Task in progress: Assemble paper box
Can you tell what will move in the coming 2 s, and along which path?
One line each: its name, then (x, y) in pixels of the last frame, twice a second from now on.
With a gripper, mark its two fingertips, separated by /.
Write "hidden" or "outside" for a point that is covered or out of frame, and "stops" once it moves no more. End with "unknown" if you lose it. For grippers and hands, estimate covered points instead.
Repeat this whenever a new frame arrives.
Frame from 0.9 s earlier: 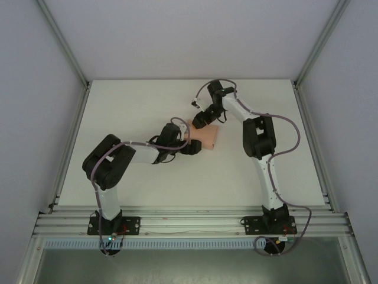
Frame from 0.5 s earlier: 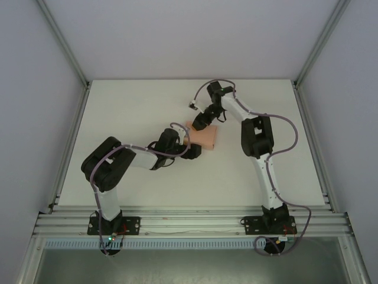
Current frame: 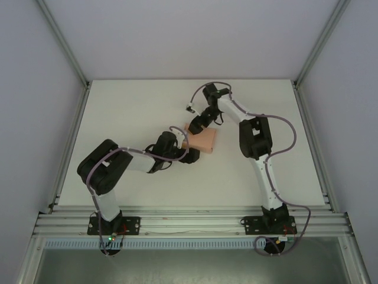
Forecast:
robot's left gripper: (187, 146)/(201, 153) (183, 145)/(198, 154) (119, 123)/(140, 118) (100, 131)/(121, 125) (107, 135)/(127, 131)
robot's right gripper: (187, 134)/(190, 127) (187, 124)/(195, 114) (224, 108)/(242, 102) (254, 124)/(275, 125) (257, 134)/(277, 137)

